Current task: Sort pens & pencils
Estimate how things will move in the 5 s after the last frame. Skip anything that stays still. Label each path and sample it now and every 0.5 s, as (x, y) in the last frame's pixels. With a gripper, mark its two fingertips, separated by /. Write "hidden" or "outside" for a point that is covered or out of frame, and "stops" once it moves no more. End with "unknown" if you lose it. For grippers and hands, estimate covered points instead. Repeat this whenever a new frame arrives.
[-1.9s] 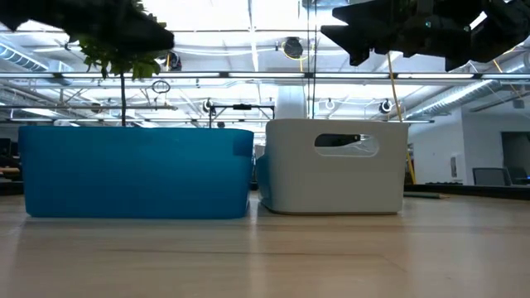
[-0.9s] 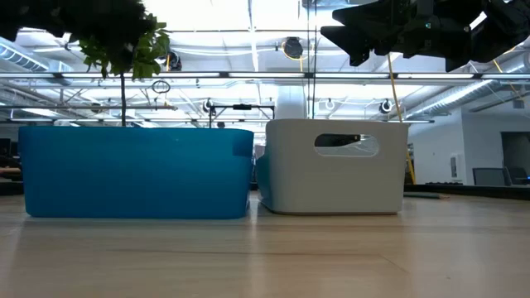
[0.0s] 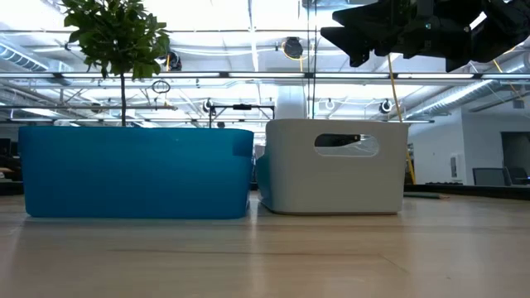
black pen: hidden hidden hidden hidden hidden hidden hidden (230, 47) (215, 74) (199, 101) (187, 123)
robot's left gripper: outside outside outside outside outside outside (232, 10)/(231, 9) (232, 37)/(232, 36) (224, 26)/(224, 25) (212, 77)/(212, 76) (191, 120)/(190, 120)
robot's right gripper: (334, 20)/(325, 34) (334, 28)/(325, 41) (334, 29)/(325, 42) (334, 29)/(325, 42) (334, 29)/(325, 42) (334, 29)/(325, 42) (334, 31)/(325, 44) (335, 38)/(326, 49) stops

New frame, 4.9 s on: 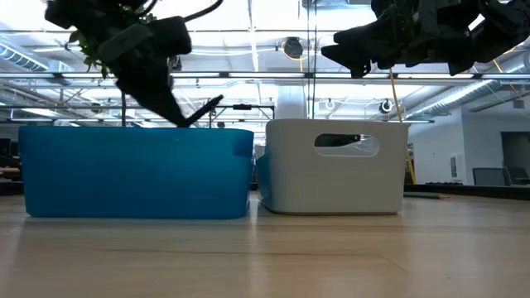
robot's left gripper: (187, 124)/(187, 124) (191, 122)/(189, 117) (201, 85)/(201, 79) (181, 51)/(179, 42) (177, 45)/(174, 35) (176, 79)/(181, 70) (191, 126)/(199, 122) (190, 161)/(198, 157) (197, 180)/(205, 180) (195, 190)/(203, 190) (193, 191)/(201, 192)
robot's right gripper: (335, 40)/(326, 52) (335, 42)/(326, 54) (335, 42)/(326, 54) (330, 40)/(324, 50) (328, 45)/(323, 54) (328, 45)/(323, 54) (326, 38)/(323, 44) (325, 53)/(326, 56) (326, 60)/(329, 63) (327, 64)/(329, 68) (327, 64)/(329, 67)

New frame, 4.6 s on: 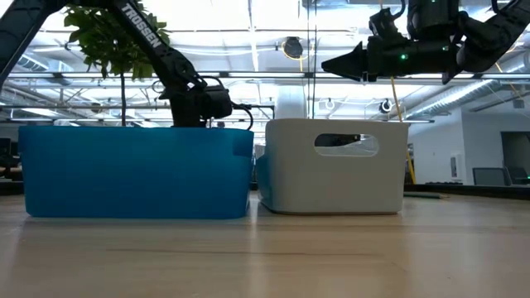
black pen: hidden hidden hidden hidden hidden hidden hidden hidden hidden (235, 76) (216, 43)
robot's left gripper: (196, 189)/(203, 190) (194, 191)/(201, 192) (191, 192)/(195, 193) (191, 191)/(191, 191) (193, 178)/(194, 178) (180, 187)/(183, 188) (177, 196)/(181, 198) (179, 193)/(179, 193) (194, 163)/(195, 163) (242, 87)/(242, 86) (215, 28)/(215, 26)
robot's right gripper: (327, 64)/(329, 67) (327, 64)/(329, 67) (327, 64)/(329, 67) (327, 64)/(329, 67) (327, 64)/(329, 67) (327, 65)/(329, 68) (327, 65)/(329, 68) (327, 65)/(329, 68) (327, 65)/(329, 68) (327, 68)/(329, 72) (330, 53)/(326, 62)

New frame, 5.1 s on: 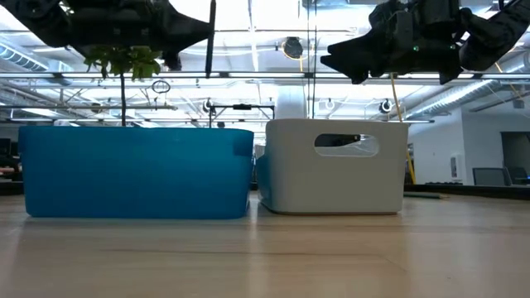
black pen: (211, 35) (209, 31) (180, 70) (197, 121) hidden hidden hidden hidden hidden hidden hidden
robot's left gripper: (214, 31)/(213, 29) (211, 29)/(211, 27) (187, 61)/(186, 59) (196, 124)/(193, 119) (202, 107)/(196, 100) (190, 53)/(190, 48) (177, 53)/(175, 47) stops
robot's right gripper: (331, 50)/(326, 60) (331, 48)/(326, 58) (332, 51)/(326, 61) (332, 52)/(326, 62) (332, 53)/(326, 64) (330, 53)/(325, 63) (329, 52)/(325, 62) (332, 98)/(339, 103) (375, 162)/(387, 162) (368, 186)/(380, 185) (377, 190)/(379, 190)

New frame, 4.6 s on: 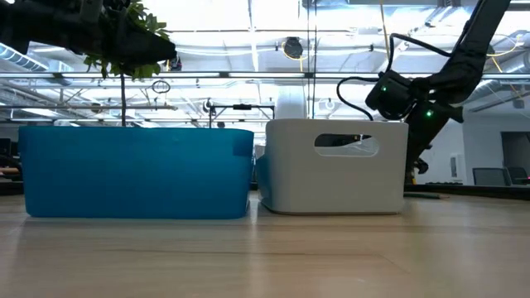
robot's right gripper: (368, 187)/(380, 186) (378, 190)/(379, 190) (377, 185)/(377, 185) (363, 159)/(363, 159) (380, 170)/(380, 170) (420, 169)/(426, 167) (436, 185)/(444, 183) (437, 193)/(444, 193) (450, 198)/(456, 199) (456, 200)/(456, 200) (442, 192)/(442, 192)

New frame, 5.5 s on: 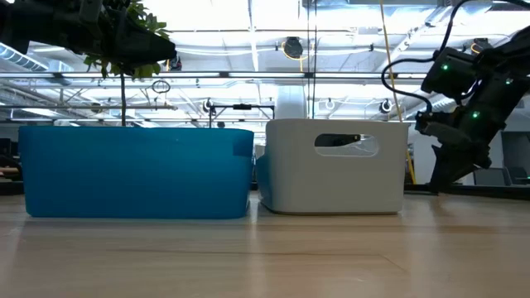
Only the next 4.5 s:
dark green pencil: (414, 192) (414, 195) (414, 195) (414, 195) (414, 195) (414, 195) (413, 195) (412, 195) (409, 187) (386, 149)
robot's right gripper: (434, 181)/(434, 181) (428, 177)/(428, 177) (427, 169)/(430, 169) (438, 177)/(445, 177) (449, 194)/(454, 194) (439, 191)/(445, 191) (441, 191)/(444, 191) (452, 201)/(452, 201) (432, 178)/(432, 178) (401, 144)/(402, 144)

